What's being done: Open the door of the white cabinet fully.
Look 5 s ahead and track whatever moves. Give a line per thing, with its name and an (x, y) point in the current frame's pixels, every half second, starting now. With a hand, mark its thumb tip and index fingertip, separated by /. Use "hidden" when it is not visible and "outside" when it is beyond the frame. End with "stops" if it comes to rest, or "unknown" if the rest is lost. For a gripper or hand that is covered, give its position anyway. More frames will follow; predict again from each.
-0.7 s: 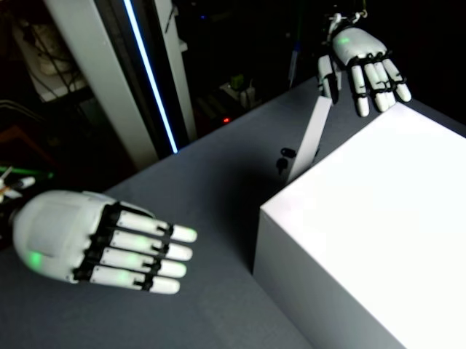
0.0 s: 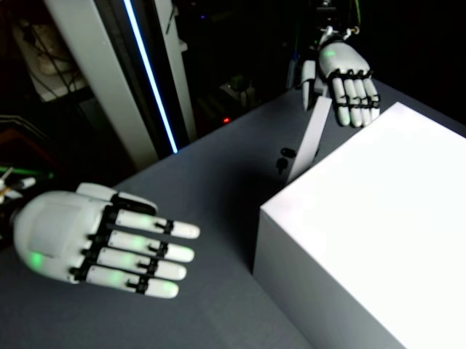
white cabinet door: (299, 167) (299, 167) (299, 167) (293, 165) (285, 163) (256, 170) (233, 176) (229, 178) stops
left robot hand: (157, 210)/(199, 233) (157, 211)/(199, 234) (158, 212)/(200, 235) (158, 213)/(200, 235) (159, 214)/(200, 236) (158, 217)/(200, 239) (157, 220)/(199, 242) (157, 223)/(199, 244) (158, 223)/(200, 241) (159, 222)/(199, 240) (157, 219)/(198, 240)
right robot hand: (307, 110)/(344, 125) (301, 116)/(338, 133) (296, 121)/(332, 140) (286, 121)/(317, 142) (274, 121)/(299, 144) (262, 130)/(277, 154) (247, 138)/(255, 162) (225, 146)/(232, 165) (221, 151)/(227, 169) (226, 145)/(233, 163) (269, 118)/(295, 132)

